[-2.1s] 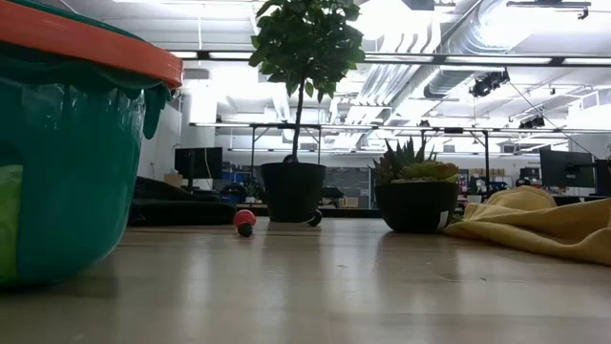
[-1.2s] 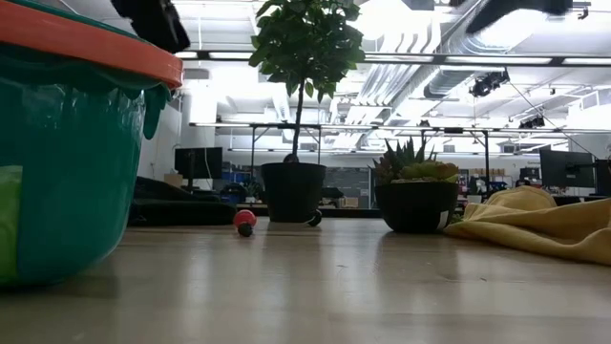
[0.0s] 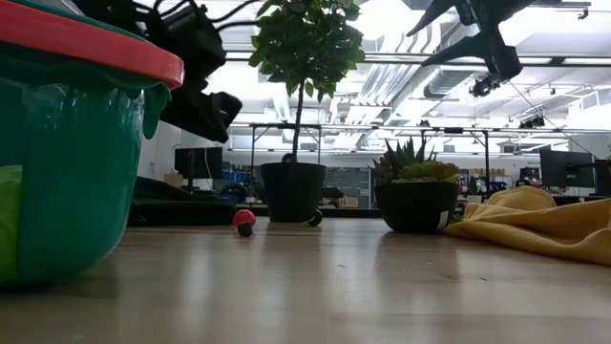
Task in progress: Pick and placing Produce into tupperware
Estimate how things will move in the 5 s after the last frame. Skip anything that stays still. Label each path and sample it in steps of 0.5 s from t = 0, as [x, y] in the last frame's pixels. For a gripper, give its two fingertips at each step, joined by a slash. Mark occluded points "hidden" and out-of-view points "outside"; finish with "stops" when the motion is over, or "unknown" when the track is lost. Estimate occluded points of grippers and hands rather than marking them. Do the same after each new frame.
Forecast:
robot's left gripper: [228, 128]/[221, 126] [243, 158]/[231, 158] [244, 181]/[234, 181] [256, 184]/[236, 185] [255, 187]/[233, 188] [256, 189]/[231, 189] [260, 198]/[235, 199] [262, 195]/[236, 195] [265, 204]/[240, 205] [261, 205]/[240, 205] [258, 212]/[239, 212]

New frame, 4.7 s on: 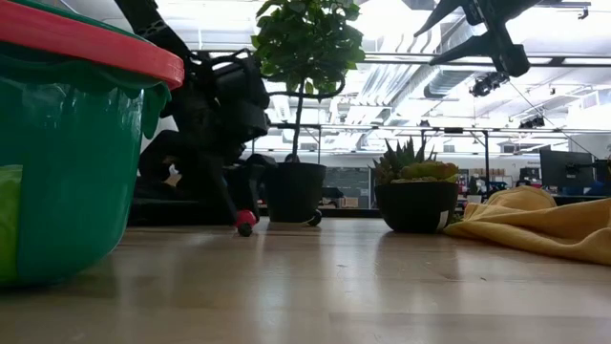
red berry: [244, 221] [244, 221] [244, 221] [251, 210] [259, 183] [246, 158] [214, 107] hidden hidden hidden hidden
robot's left gripper: [258, 210]/[239, 210] [258, 212]/[239, 212] [254, 212]/[241, 212] [263, 201]/[251, 200] [265, 179]/[253, 176] [260, 152]/[250, 146] [225, 105]/[212, 96] [167, 68]/[150, 51] [86, 46]/[62, 19] [18, 46]/outside [47, 67]/[13, 30]
robot's right gripper: [414, 39]/[428, 64] [414, 39]/[428, 64] [415, 40]/[428, 65] [415, 40]/[428, 65] [415, 40]/[428, 65] [416, 39]/[429, 64] [416, 38]/[429, 64] [418, 35]/[430, 62] [419, 29]/[427, 57] [421, 21]/[426, 50] [422, 20]/[426, 49]

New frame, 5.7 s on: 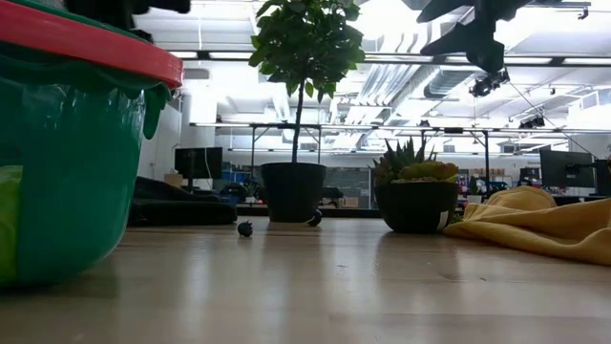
robot's left gripper: [142, 79]/[132, 55] [220, 106]/[219, 99] [263, 108]/[269, 105] [288, 115]/[298, 109] [288, 149]/[301, 142] [283, 154]/[298, 150] [294, 155]/[308, 148] [300, 174]/[314, 168] [299, 195]/[313, 192] [301, 190]/[320, 186] [299, 190]/[320, 186]

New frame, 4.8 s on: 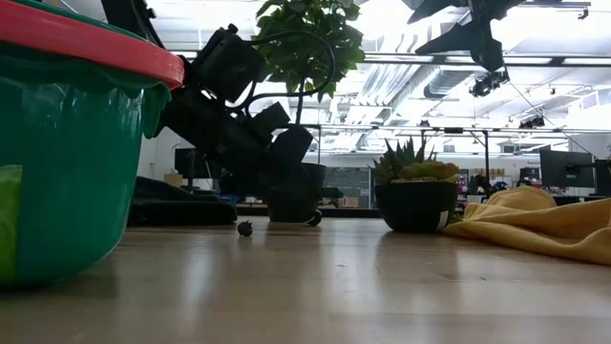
dark cherry with stem: [314, 218] [314, 218] [314, 218] [315, 218] [317, 218] [323, 218] [328, 218] stops
robot's left gripper: [298, 190]/[321, 186] [301, 191]/[321, 186] [305, 195]/[323, 192] [312, 198]/[331, 196] [313, 197]/[332, 195] [322, 205]/[341, 204] stops

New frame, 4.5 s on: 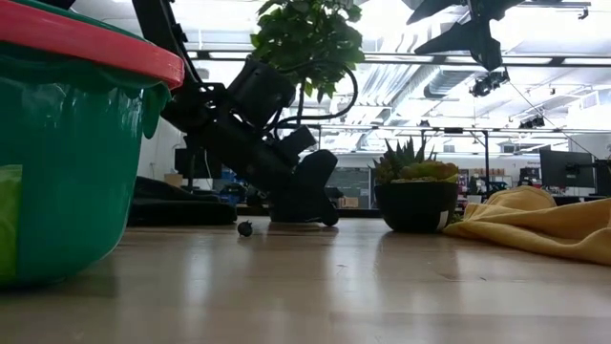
dark cherry with stem: [330, 218] [330, 218] [340, 218] [349, 218] [362, 217] [356, 216] stops
robot's left gripper: [326, 208]/[339, 206] [326, 206]/[339, 204] [326, 206]/[340, 204] [332, 206]/[337, 205] [333, 207]/[335, 206] [340, 203]/[343, 202] [334, 176]/[336, 175] [311, 123]/[311, 123] [254, 135]/[254, 135] [250, 138]/[250, 138] [252, 137]/[246, 134]
robot's right gripper: [405, 28]/[414, 52] [405, 28]/[414, 52] [405, 28]/[414, 52] [405, 28]/[414, 52] [405, 28]/[414, 52] [406, 26]/[415, 51] [419, 8]/[426, 33] [424, 8]/[431, 32] stops

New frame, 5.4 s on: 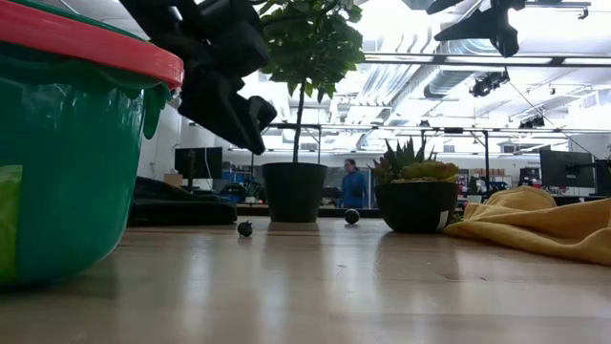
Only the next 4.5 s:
green plastic tub with red rim: [74, 143] [81, 143] [87, 142] [94, 141] [83, 142] [75, 142] stops
robot's left gripper: [264, 138]/[251, 132] [259, 164]/[244, 160] [257, 178]/[240, 177] [265, 180]/[244, 180] [278, 159]/[263, 158] [257, 172]/[237, 175] [260, 177]/[242, 181] [257, 178]/[238, 183] [280, 149]/[272, 146] [270, 137]/[278, 126]

